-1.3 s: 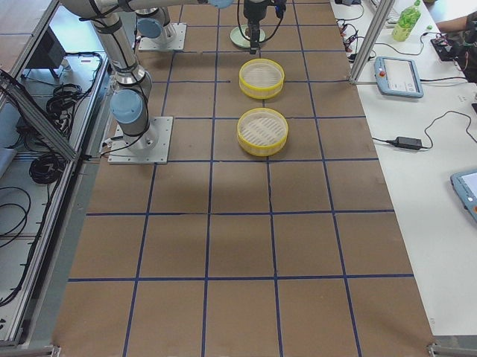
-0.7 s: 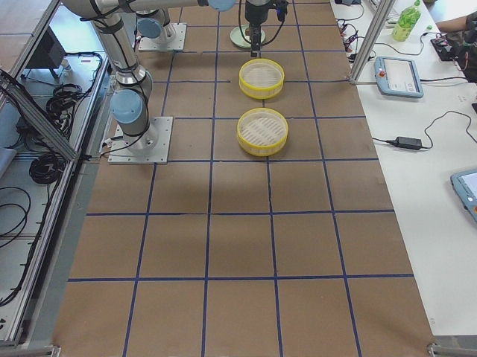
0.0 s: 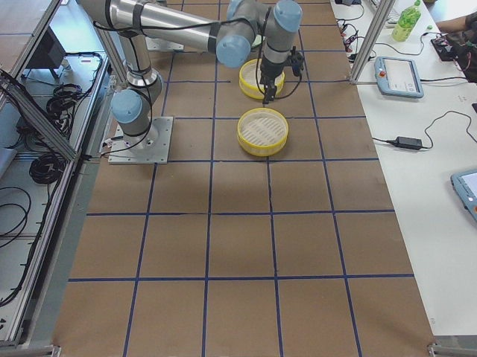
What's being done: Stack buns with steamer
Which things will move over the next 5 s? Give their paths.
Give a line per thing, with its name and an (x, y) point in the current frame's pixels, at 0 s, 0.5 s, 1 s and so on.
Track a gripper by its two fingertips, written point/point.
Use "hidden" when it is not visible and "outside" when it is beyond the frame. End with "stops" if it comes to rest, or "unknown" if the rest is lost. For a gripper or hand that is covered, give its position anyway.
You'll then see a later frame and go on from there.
yellow steamer basket: (262, 132) (262, 132) (262, 132) (262, 132) (263, 132) (264, 130) (265, 117) (265, 105) (265, 86) (265, 67) (264, 68)
white bun: hidden hidden hidden (247, 39) (255, 37) (262, 36) hidden hidden hidden hidden hidden
left gripper: outside outside outside (245, 42)/(247, 38) (253, 38)/(255, 35) (259, 37)/(262, 34) (260, 47)/(262, 43) (260, 56)/(262, 53) (256, 45)/(257, 41) (251, 33)/(253, 29) (254, 31)/(256, 28)
right gripper: (266, 104)/(268, 99) (265, 121)/(267, 116) (263, 138)/(265, 133) (262, 155)/(263, 150) (264, 154)/(265, 151) (266, 149)/(267, 147) (267, 136)/(268, 133) (268, 122)/(268, 120) (263, 103)/(264, 101) (258, 83)/(259, 81) (258, 84)/(258, 82)

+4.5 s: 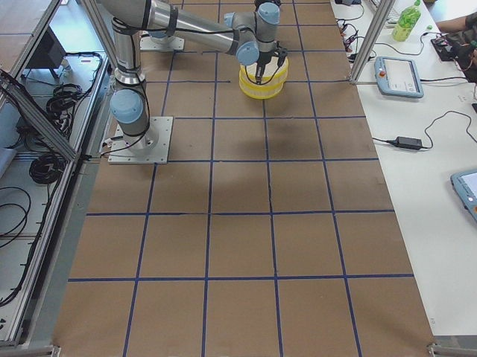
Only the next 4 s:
left gripper: (251, 33)/(253, 29) (254, 31)/(256, 28) (257, 30)/(259, 26) (259, 32)/(261, 29) (262, 36)/(263, 32) (264, 40)/(265, 36) outside outside outside
right gripper: (258, 83)/(259, 81) (258, 84)/(258, 82) (257, 85)/(258, 82) (257, 85)/(258, 82) (256, 85)/(257, 82) (256, 85)/(257, 82) (257, 81)/(259, 77) (260, 74)/(262, 69) (249, 53)/(250, 49)

